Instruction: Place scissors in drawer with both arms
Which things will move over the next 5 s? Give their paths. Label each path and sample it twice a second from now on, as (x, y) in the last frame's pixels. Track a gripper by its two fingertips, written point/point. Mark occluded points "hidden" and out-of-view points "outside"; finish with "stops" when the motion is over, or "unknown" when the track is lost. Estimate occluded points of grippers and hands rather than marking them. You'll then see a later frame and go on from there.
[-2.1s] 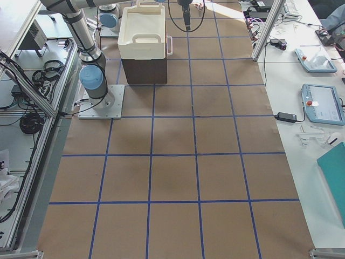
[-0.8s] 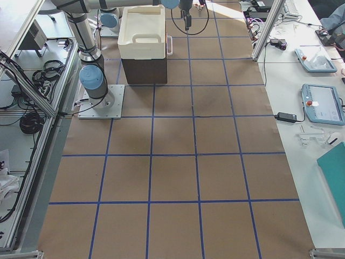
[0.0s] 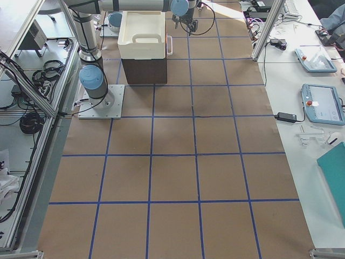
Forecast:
wooden drawer with white handle: (155, 47) (155, 47) (155, 47) (155, 47) (155, 47) (155, 47) (155, 47) (155, 47) (159, 47) (164, 47) (170, 47)
robot's left gripper: outside outside outside (203, 3)/(193, 4) (204, 8)/(195, 8) (204, 10)/(195, 11) (205, 10)/(196, 10) (205, 10)/(197, 11) (204, 9)/(200, 9) (204, 6)/(199, 7) (203, 4)/(199, 5)
robot's right gripper: (177, 29)/(189, 36) (172, 30)/(186, 36) (174, 38)/(186, 43) (173, 41)/(184, 45) (172, 43)/(182, 47) (171, 45)/(181, 50) (169, 46)/(179, 51) (169, 48)/(179, 52) (171, 49)/(181, 53) (177, 49)/(183, 51) (184, 49)/(190, 51)

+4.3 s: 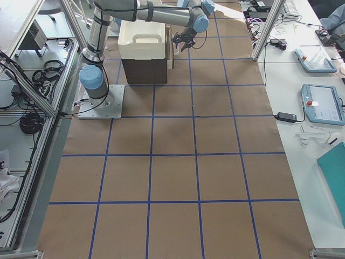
wooden drawer with white handle: (161, 47) (167, 47) (173, 47) (177, 47) stops
robot's left gripper: (204, 7)/(200, 7) (203, 5)/(199, 5) (203, 4)/(199, 4) (202, 4)/(197, 5) (200, 4)/(195, 4) (199, 4)/(194, 4) (198, 6)/(193, 6) (193, 12)/(188, 13) (187, 23)/(181, 23) (181, 30)/(176, 30) (179, 35)/(174, 35)
robot's right gripper: (174, 49)/(181, 52) (181, 49)/(187, 51) (188, 48)/(194, 50) (192, 47)/(199, 49) (195, 47)/(202, 49) (196, 47)/(204, 48) (198, 41)/(211, 44) (193, 38)/(207, 45) (187, 34)/(194, 46) (185, 32)/(186, 43) (177, 31)/(177, 42)

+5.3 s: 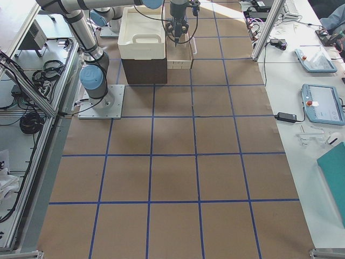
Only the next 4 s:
scissors: (176, 36) (176, 39) (176, 42) stops
robot's left gripper: (180, 38)/(174, 38) (179, 41)/(174, 41) (180, 42)/(174, 42) (185, 36)/(172, 37) (187, 25)/(175, 29) (188, 7)/(179, 13) outside/(187, 1) outside outside

